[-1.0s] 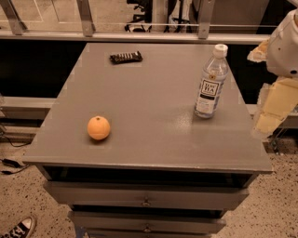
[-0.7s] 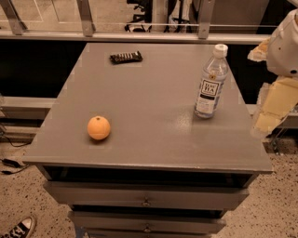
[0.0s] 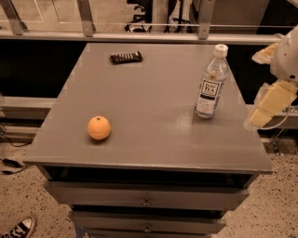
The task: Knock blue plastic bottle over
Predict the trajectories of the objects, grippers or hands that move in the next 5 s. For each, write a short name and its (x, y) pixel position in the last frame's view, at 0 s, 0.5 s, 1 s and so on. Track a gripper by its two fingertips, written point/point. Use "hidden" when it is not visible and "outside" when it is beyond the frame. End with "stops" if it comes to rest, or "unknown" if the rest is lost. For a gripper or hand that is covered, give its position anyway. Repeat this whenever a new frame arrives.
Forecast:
clear plastic bottle with blue and white label: (211, 83) (211, 83) (211, 83) (210, 81) (206, 77) (199, 78) (184, 86) (169, 94) (159, 100) (157, 99) (156, 97)
robot gripper with yellow fingers: (248, 126)/(254, 58) (235, 123)/(247, 63) (221, 118)/(237, 66) (208, 110)/(227, 68) (198, 97)/(215, 67) (187, 92)/(201, 69) (176, 100)/(182, 76) (164, 108)/(163, 84) (156, 115)/(152, 92) (153, 113)/(150, 90) (151, 111)/(149, 88)

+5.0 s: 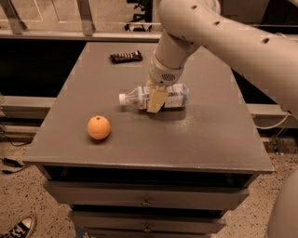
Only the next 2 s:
robot gripper with yellow fingers: (151, 111)/(149, 88) (152, 110)/(149, 86) (163, 109)/(162, 75) (180, 106)/(180, 66) (198, 102)/(201, 62)

